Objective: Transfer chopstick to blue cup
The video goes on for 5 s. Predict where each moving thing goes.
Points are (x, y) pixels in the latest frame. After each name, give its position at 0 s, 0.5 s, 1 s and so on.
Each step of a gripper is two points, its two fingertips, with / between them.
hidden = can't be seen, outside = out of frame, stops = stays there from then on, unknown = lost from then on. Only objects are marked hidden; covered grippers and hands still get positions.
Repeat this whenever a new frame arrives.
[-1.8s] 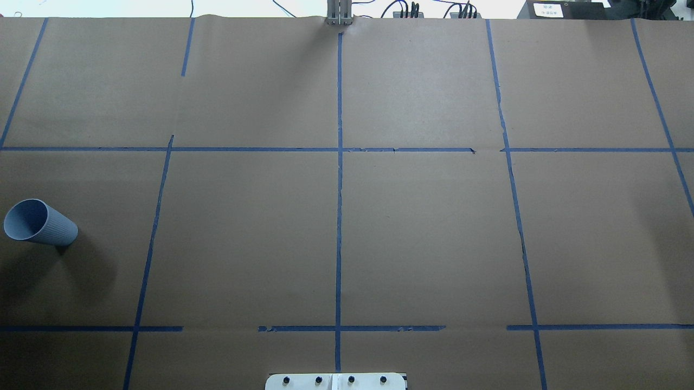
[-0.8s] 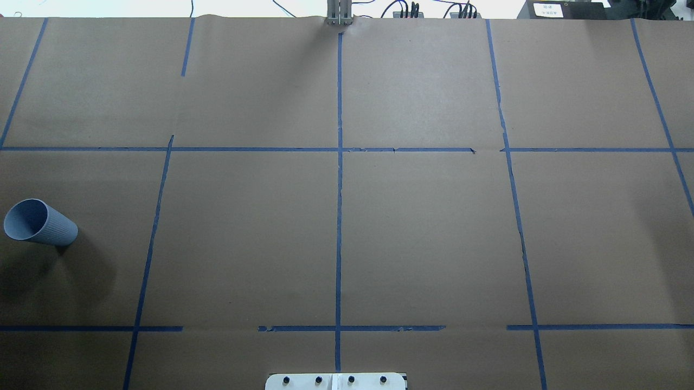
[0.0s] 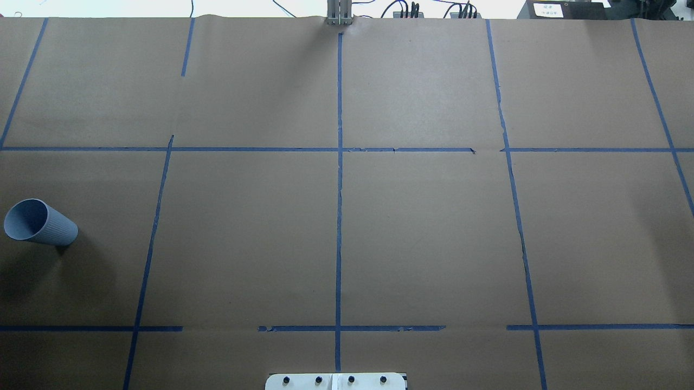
blue cup: (40, 223) (40, 223) (41, 223) (48, 217) (56, 211) (127, 201) (248, 193) (330, 198) (338, 205) (336, 207) (333, 208)
robot's left gripper: outside outside/(16, 205) outside/(32, 220) (11, 219)/(36, 223) (31, 217)/(32, 217) (80, 183)/(82, 184) (232, 197)/(234, 197) (318, 198)/(320, 198) (322, 208)/(324, 208) (315, 208)/(323, 208) (262, 179)/(305, 180)

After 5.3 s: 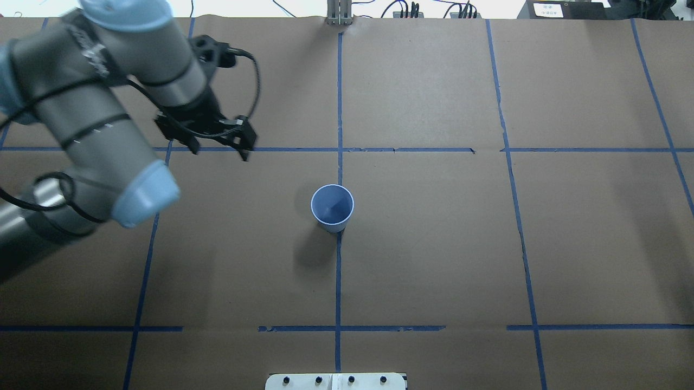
robot's left gripper: (203, 151)/(248, 157) (38, 104)/(81, 118) outside outside outside stops

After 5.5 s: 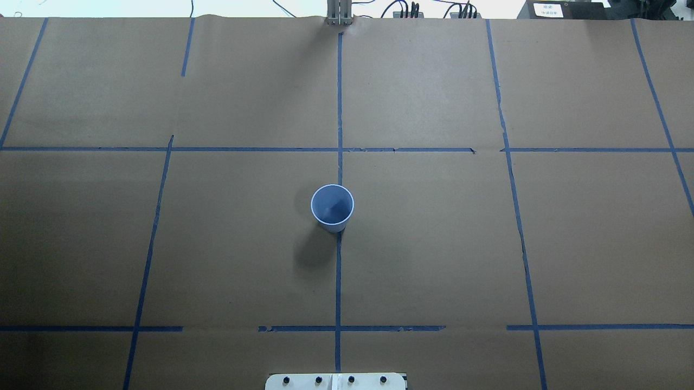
pink chopstick: hidden hidden hidden (639, 148) (489, 154) (435, 162) (399, 170) (364, 178) (346, 186) stops
robot's right gripper: outside outside outside (652, 102)/(656, 102) (504, 105)/(508, 107) (406, 122)/(410, 125) (380, 135)/(384, 137) (378, 141)/(381, 143) (364, 151)/(368, 153) (359, 160)/(363, 162) (343, 150)/(377, 169)

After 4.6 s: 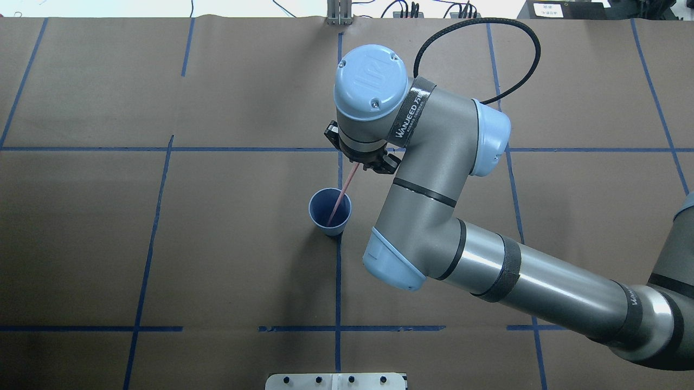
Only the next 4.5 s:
robot's right gripper: (357, 159)/(364, 164) (341, 147)/(379, 168) (369, 122)/(413, 139) (459, 89)/(505, 97) (580, 90)/(624, 87) outside outside stops

